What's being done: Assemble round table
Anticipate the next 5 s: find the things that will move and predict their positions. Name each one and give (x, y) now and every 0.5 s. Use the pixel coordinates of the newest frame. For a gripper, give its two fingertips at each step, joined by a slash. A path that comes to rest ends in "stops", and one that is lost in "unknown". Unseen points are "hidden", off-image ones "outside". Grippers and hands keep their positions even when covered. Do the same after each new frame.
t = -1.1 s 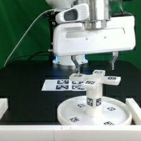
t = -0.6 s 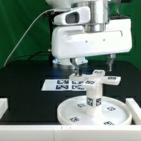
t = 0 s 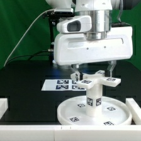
gripper: (83, 80)/(106, 77) (86, 80)/(102, 78) (86, 80)/(103, 80) (89, 79)/(102, 81) (88, 78)/(102, 81) (85, 70)/(107, 71) (85, 72)/(110, 70) (83, 75)/(105, 72) (83, 77)/(104, 74) (83, 80)/(105, 77) (87, 79)/(102, 78)

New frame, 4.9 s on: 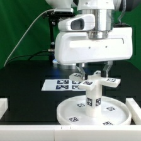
gripper: (87, 79)/(102, 78) (87, 78)/(103, 79) (88, 77)/(101, 79) (90, 76)/(98, 80) (96, 76)/(96, 80) (94, 71)/(102, 75) (91, 71)/(109, 74) (85, 74)/(110, 75) (84, 76)/(109, 76) (84, 80)/(109, 81) (87, 80)/(104, 81)

